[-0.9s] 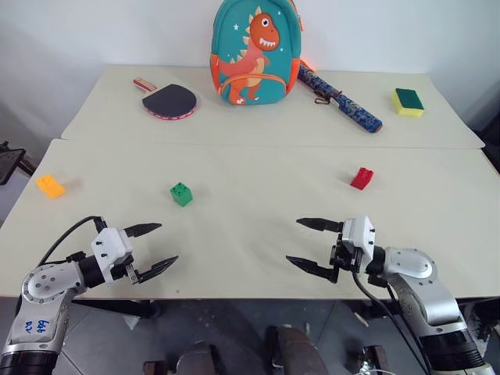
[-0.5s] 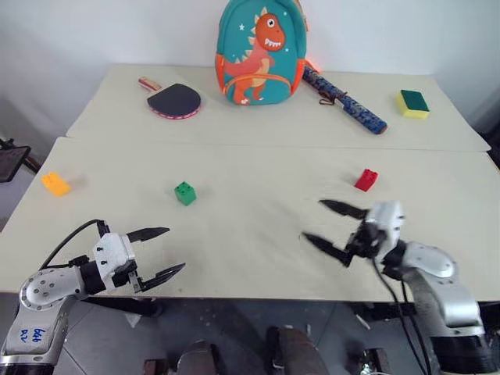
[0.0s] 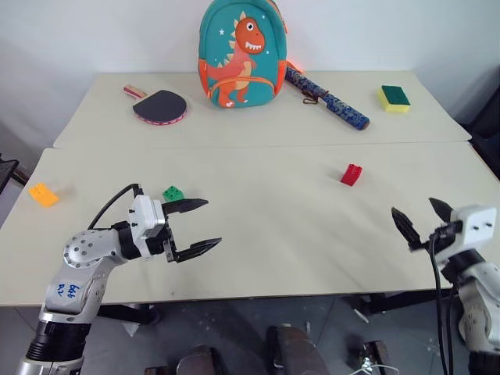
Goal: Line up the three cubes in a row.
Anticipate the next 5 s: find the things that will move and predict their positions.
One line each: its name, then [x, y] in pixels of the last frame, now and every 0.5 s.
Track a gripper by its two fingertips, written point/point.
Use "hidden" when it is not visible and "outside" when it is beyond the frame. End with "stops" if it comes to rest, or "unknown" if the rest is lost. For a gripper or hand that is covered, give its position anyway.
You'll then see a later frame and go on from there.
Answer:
red cube: [352, 174] [356, 175] [330, 194] [304, 213] [285, 222] stops
green cube: [173, 197] [176, 196] [177, 196] [178, 195] [177, 195] [178, 195] [179, 195] [190, 197] [227, 212] [241, 218] [241, 219]
yellow cube: [44, 195] [45, 192] [46, 192] [47, 191] [47, 191] [48, 190] [49, 189] [54, 186] [57, 185] [55, 186] [52, 188]
left gripper: [209, 202]/[222, 238] [215, 203]/[228, 238] [212, 208]/[225, 243] [208, 213]/[222, 247] [200, 213]/[215, 246] [179, 203]/[197, 231] [157, 193]/[179, 216] [176, 187]/[194, 205] [221, 202]/[228, 219] [239, 205]/[240, 231] [102, 207]/[133, 218]
right gripper: [429, 198]/[392, 207] [378, 170]/[351, 167] [342, 187]/[325, 193] [307, 204]/[299, 218] [285, 211]/[283, 233] [299, 208]/[298, 239] [314, 205]/[313, 245] [315, 214]/[315, 257] [321, 220]/[319, 263] [323, 222]/[320, 265] [291, 195]/[285, 238]

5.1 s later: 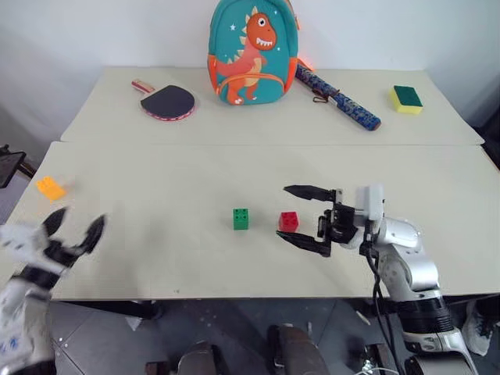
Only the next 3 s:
yellow cube: [51, 188] [64, 180] hidden [77, 181] [174, 187] [201, 221] [198, 223]
left gripper: [67, 207]/[105, 214] [27, 231]/[62, 215] [35, 199]/[66, 187] [68, 182]/[85, 180] [169, 176]/[181, 191] [202, 207]/[205, 228] [200, 202]/[200, 234]
right gripper: [283, 188]/[276, 231] [273, 196]/[270, 239] [273, 199]/[268, 241] [279, 199]/[272, 240] [300, 198]/[291, 237] [308, 208]/[299, 247] [309, 212]/[302, 251]

